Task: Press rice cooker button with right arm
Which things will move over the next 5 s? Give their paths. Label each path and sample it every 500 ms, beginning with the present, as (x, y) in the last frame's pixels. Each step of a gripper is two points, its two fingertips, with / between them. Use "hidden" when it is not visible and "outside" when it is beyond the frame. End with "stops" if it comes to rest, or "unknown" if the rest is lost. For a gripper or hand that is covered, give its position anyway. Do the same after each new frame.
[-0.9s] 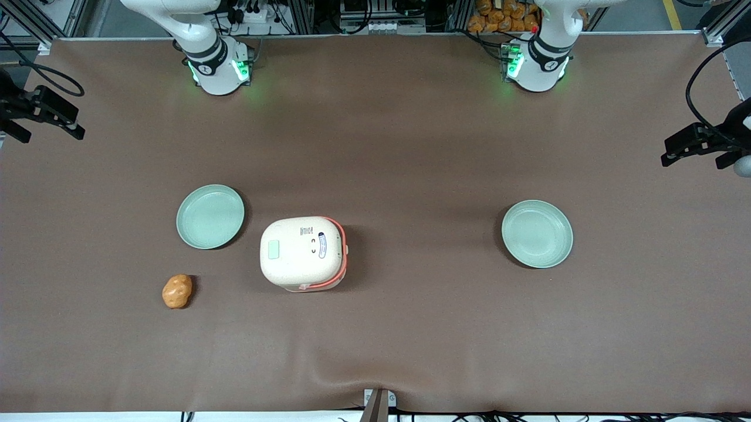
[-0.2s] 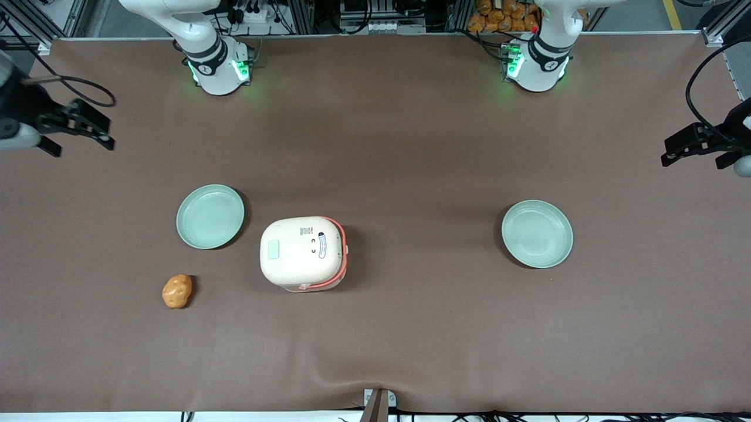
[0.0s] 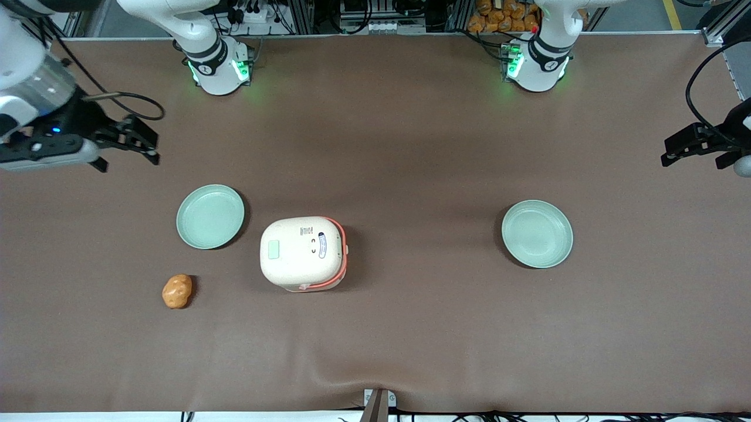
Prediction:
gripper: (109, 169)/(157, 162) (176, 201)/(221, 194) (216, 213)/(259, 207) (241, 219)/(283, 214) (247, 220)/(288, 214) (252, 220)/(293, 214) (257, 240)/(285, 236) (269, 248)/(269, 248) stops

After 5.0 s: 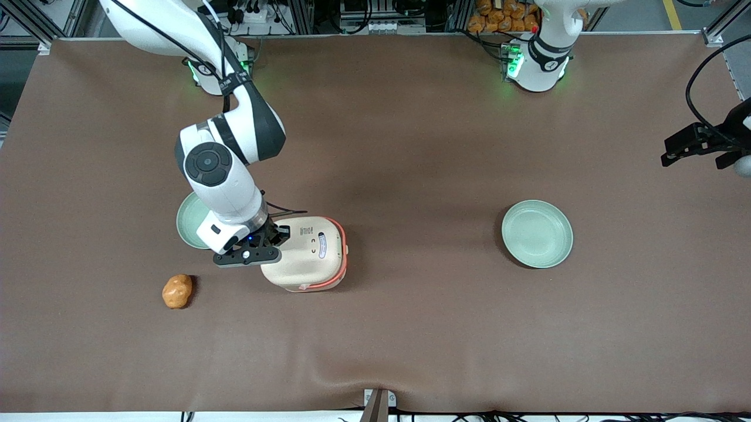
gripper: (271, 250)/(271, 250) (273, 249)/(274, 249) (275, 249)/(275, 249) (274, 249)/(274, 249) (260, 254)/(276, 253) (184, 221)/(230, 223) (84, 182)/(135, 183) (41, 163)/(89, 165) (41, 168)/(86, 168) (34, 148)/(80, 147) (20, 130)/(69, 129)

